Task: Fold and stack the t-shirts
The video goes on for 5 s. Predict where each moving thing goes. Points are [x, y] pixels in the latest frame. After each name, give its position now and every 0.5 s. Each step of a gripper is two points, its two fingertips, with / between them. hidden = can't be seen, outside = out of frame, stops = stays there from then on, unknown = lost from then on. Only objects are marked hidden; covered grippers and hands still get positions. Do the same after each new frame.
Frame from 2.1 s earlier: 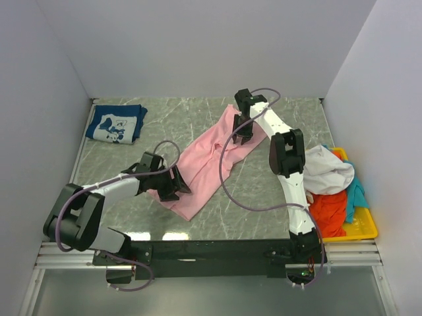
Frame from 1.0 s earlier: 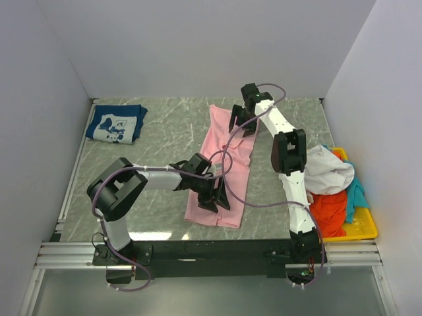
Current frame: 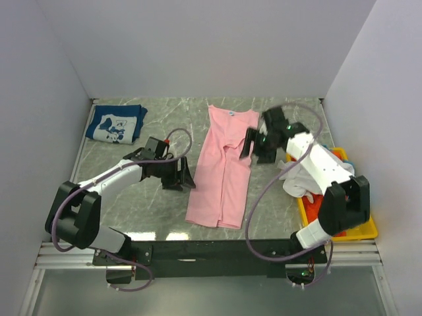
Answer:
pink t-shirt: [224, 169] [224, 169] [224, 169] [224, 169] [224, 169] [224, 169] [224, 169] [224, 169] [226, 164] [227, 155] [228, 149]
robot's left gripper: [183, 189]/[195, 186] [179, 208]/[190, 205] [183, 214]/[193, 211] [184, 218]/[194, 216] [193, 218]/[193, 218] [193, 216]/[193, 216] [189, 217]/[195, 215] [188, 220]/[193, 219] [196, 205]/[196, 205] [201, 174]/[201, 174] [208, 144]/[208, 144]
robot's right gripper: [240, 158]/[256, 163] [235, 213]/[250, 217] [231, 223]/[242, 226] [233, 226]/[240, 228] [238, 227]/[238, 227] [239, 226]/[239, 226] [240, 226]/[240, 226] [241, 227]/[241, 227] [241, 218]/[241, 218] [245, 190]/[245, 190] [248, 165]/[248, 165]

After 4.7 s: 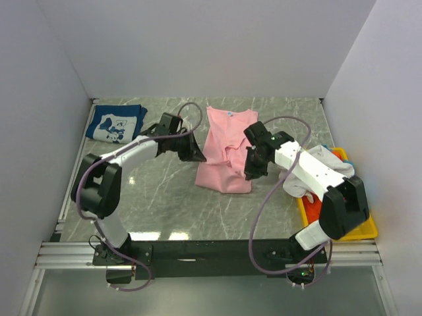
pink t-shirt: [228, 151] [228, 147] [229, 145] [229, 145] [229, 145] [229, 145] [229, 145] [229, 145] [229, 145] [226, 150] [221, 159]
robot's left gripper: [205, 160]/[205, 160] [208, 146]/[208, 146] [203, 145]/[210, 140] [194, 154]/[203, 150] [191, 172]/[200, 167] [193, 173]/[202, 169] [195, 174]/[202, 171] [198, 174]/[204, 172] [202, 174]/[202, 174] [198, 177]/[198, 177] [190, 180]/[190, 180]
robot's right gripper: [247, 179]/[247, 179] [251, 159]/[251, 159] [248, 147]/[255, 149] [250, 154]/[260, 157] [248, 178]/[255, 180] [248, 180]/[254, 182] [247, 181]/[252, 183] [246, 181]/[250, 183] [247, 182]/[247, 182] [249, 184]/[249, 184] [248, 187]/[248, 187]

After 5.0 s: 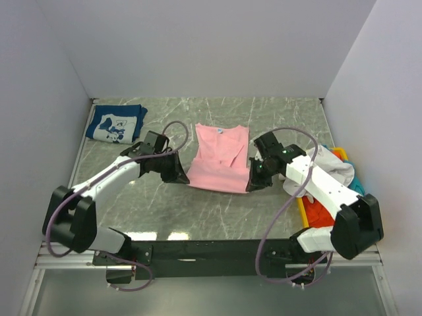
pink t-shirt: [220, 160] [215, 180] [214, 181] [214, 177] [213, 171] [214, 169] [214, 169] [214, 169] [214, 169] [212, 168] [203, 161]
robot's left gripper: [188, 182]/[188, 182] [179, 201]/[179, 201] [184, 187]/[184, 187] [188, 166]/[188, 166] [188, 157]/[190, 155] [180, 147]/[191, 139] [178, 166]/[189, 159] [181, 172]/[191, 165] [186, 174]/[196, 168] [196, 173]/[200, 170] [194, 164]/[194, 164]
robot's right gripper: [247, 190]/[247, 190] [247, 209]/[247, 209] [247, 196]/[247, 196] [245, 174]/[245, 174] [242, 160]/[242, 160] [234, 140]/[244, 143] [224, 163]/[234, 165] [223, 175]/[232, 177] stops

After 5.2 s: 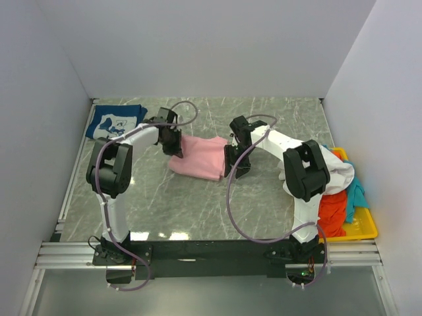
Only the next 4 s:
pink t-shirt: [199, 157] [165, 136] [142, 127] [124, 117] [120, 117] [118, 121] [115, 122] stops
robot's left gripper: [181, 157]/[181, 157] [147, 130]/[147, 130] [126, 118]/[126, 118] [110, 107]/[110, 107] [100, 107]/[100, 107] [101, 117]/[102, 117] [82, 109]/[104, 105] [132, 111]/[155, 108] [157, 140]/[180, 139]
robot's right gripper: [226, 176]/[236, 177] [228, 179]/[238, 180] [230, 183]/[240, 183] [231, 185]/[241, 186] [229, 186]/[239, 187] [228, 187]/[238, 188] [228, 181]/[239, 182] [231, 169]/[241, 170] [237, 159]/[248, 160]

